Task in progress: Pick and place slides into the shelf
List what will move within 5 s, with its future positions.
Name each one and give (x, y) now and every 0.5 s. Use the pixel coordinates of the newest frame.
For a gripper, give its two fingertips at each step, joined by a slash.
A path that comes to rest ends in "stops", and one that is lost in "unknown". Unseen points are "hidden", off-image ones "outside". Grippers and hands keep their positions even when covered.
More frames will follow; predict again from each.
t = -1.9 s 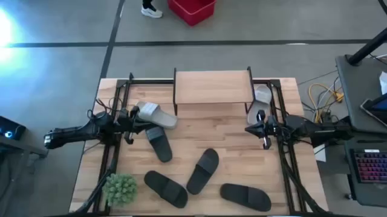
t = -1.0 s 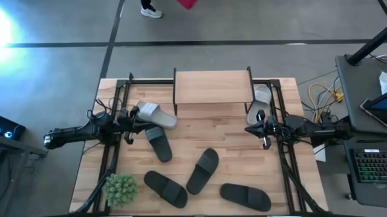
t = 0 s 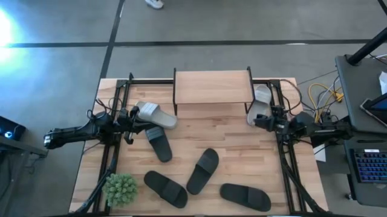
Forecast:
robot's right gripper: (254, 120)/(254, 120) (252, 122)/(252, 122) (221, 125)/(221, 125) (239, 116)/(239, 116) (246, 112)/(246, 112) (258, 103)/(258, 103) (267, 104)/(267, 104) (266, 101)/(267, 106) (263, 98)/(263, 104) (265, 96)/(264, 100) (267, 93)/(267, 94)

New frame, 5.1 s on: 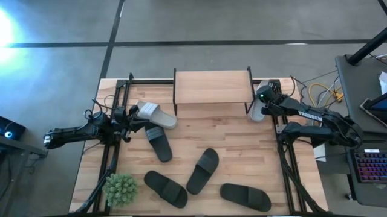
white slide sandal: (262, 101) (276, 95) (252, 82) (239, 80) (240, 86) (241, 84) (241, 80) (241, 79) (241, 79) (239, 80) (231, 86)
robot's right gripper: (267, 92)/(267, 92) (282, 85)/(282, 85) (259, 63)/(259, 63) (240, 72)/(240, 73) (242, 77)/(242, 78) (241, 71)/(243, 77) (243, 67)/(247, 72) (241, 64)/(247, 66) (243, 64)/(243, 64) (248, 67)/(248, 67) (238, 76)/(238, 76)

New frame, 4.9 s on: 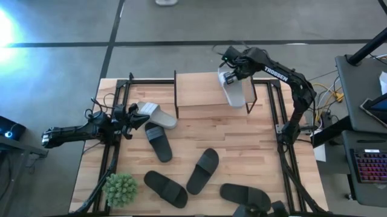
white slide sandal: (232, 86) (227, 90) (227, 90) (230, 89) (236, 87) (242, 87) stops
robot's right gripper: (240, 76)/(240, 76) (233, 66)/(233, 66) (212, 81)/(212, 81) (216, 88)/(216, 88) (225, 84)/(225, 84) (233, 85)/(233, 85) (226, 86)/(226, 86) (228, 81)/(228, 81) (229, 80)/(229, 80) (224, 77)/(224, 76) (227, 78)/(227, 78)

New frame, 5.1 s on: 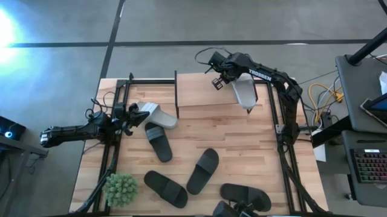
robot's left gripper: (149, 113)/(149, 113) (149, 113)/(149, 113) (150, 115)/(150, 115) (157, 121)/(157, 121) (157, 121)/(157, 121) (157, 122)/(157, 122) (152, 117)/(152, 117) (149, 111)/(149, 111) (149, 105)/(151, 109) (149, 113)/(152, 117) (153, 113)/(155, 117)
robot's right gripper: (227, 78)/(227, 78) (225, 75)/(225, 75) (211, 79)/(211, 79) (194, 110)/(194, 110) (183, 113)/(183, 113) (180, 105)/(180, 105) (183, 107)/(183, 107) (195, 98)/(195, 98) (210, 108)/(216, 102) (213, 103)/(222, 98) (215, 101)/(223, 95)

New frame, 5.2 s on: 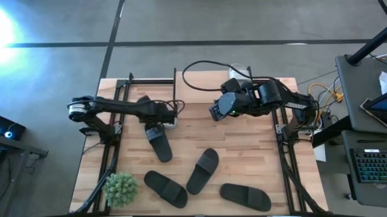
white slide sandal: (156, 115) (155, 114) (153, 114) (148, 114) (152, 107) (179, 97) (207, 89) (219, 82) stops
robot's left gripper: (153, 110)/(155, 114) (151, 111)/(153, 115) (147, 112)/(147, 113) (142, 111)/(142, 111) (146, 100)/(146, 100) (175, 87)/(175, 87) (206, 74)/(206, 74) (215, 70)/(215, 70) (216, 73)/(216, 73) (215, 71)/(217, 76) (212, 73)/(215, 81)
robot's right gripper: (215, 101)/(223, 95) (215, 101)/(223, 96) (215, 102)/(223, 97) (215, 104)/(223, 99) (221, 84)/(231, 81) (233, 73)/(243, 71) (238, 71)/(248, 69) (241, 72)/(250, 69) (240, 74)/(250, 70) stops

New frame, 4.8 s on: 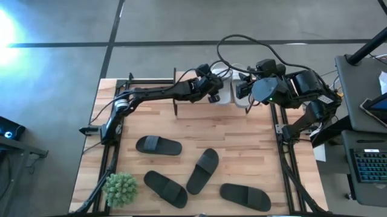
black slide sandal: (246, 197) (246, 197) (246, 197) (246, 197) (246, 197) (246, 197) (247, 197) (249, 197) (250, 197) (241, 184) (220, 164)
robot's left gripper: (213, 72)/(216, 80) (200, 88)/(203, 97) (181, 109)/(183, 118) (167, 111)/(170, 118) (151, 128)/(155, 133) (148, 133)/(151, 138) (150, 135)/(153, 141) (150, 135)/(152, 141) (150, 133)/(153, 140) (151, 133)/(153, 140) (151, 131)/(155, 137)
robot's right gripper: (240, 74)/(249, 70) (235, 83)/(243, 79) (230, 109)/(238, 105) (230, 94)/(235, 92) (221, 121)/(224, 119) (231, 157)/(235, 154) (248, 185)/(257, 183) (244, 197)/(253, 195) (258, 197)/(262, 196) (244, 177)/(244, 177) (224, 143)/(224, 143)

